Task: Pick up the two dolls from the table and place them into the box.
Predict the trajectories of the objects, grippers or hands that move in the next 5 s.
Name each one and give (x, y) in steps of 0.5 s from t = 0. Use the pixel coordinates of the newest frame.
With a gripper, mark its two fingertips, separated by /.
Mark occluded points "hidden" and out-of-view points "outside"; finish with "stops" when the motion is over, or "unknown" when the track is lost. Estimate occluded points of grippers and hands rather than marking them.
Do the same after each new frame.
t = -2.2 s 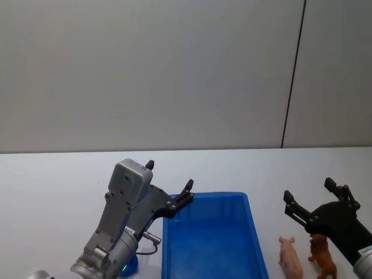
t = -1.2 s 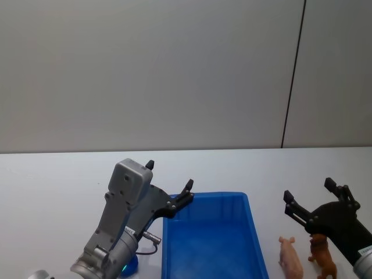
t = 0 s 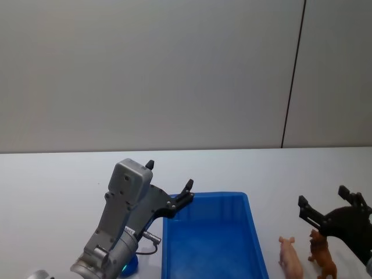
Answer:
brown toy lion: (322, 256) (322, 256) (322, 256) (322, 256) (321, 251) (308, 229) (274, 218) (245, 228) (220, 242) (194, 257) (194, 257)
robot's right gripper: (300, 200)/(338, 190) (308, 223)/(345, 215) (307, 252)/(344, 243) (309, 264)/(334, 258) (314, 258)/(327, 255) (304, 237)/(317, 233) (268, 227)/(279, 222) (233, 222)/(246, 215) (221, 225)/(248, 210) (241, 223)/(275, 209) (271, 236)/(307, 226)

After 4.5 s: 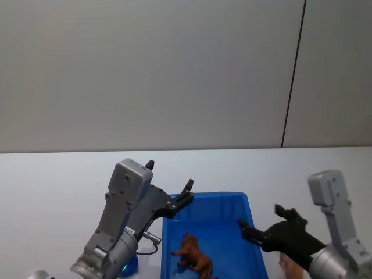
pink toy pig: (291, 259) (291, 259) (291, 259) (291, 259) (289, 257) (287, 246) (274, 224) (252, 208) (215, 242) (207, 251) (208, 251)
robot's right gripper: (241, 223)/(275, 209) (271, 236)/(307, 226) (279, 253)/(315, 244) (275, 265)/(307, 257) (277, 268)/(294, 263) (278, 257)/(291, 253) (270, 232)/(283, 227) (243, 220)/(255, 213) (222, 226)/(247, 212) (235, 228)/(269, 212) (260, 228)/(297, 216)

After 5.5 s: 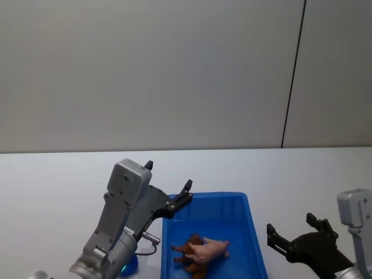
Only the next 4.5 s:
small blue toy figure: (126, 262) (126, 262) (126, 262) (126, 262) (126, 262) (126, 261) (125, 259) (130, 253) (153, 234) (176, 214)
robot's left gripper: (150, 164)/(187, 183) (133, 175)/(171, 190) (120, 196)/(157, 208) (112, 213)/(149, 224) (108, 226)/(143, 237) (112, 239)/(140, 247) (119, 249)/(131, 252) (126, 241)/(134, 244) (144, 219)/(150, 221) (181, 204)/(186, 206)

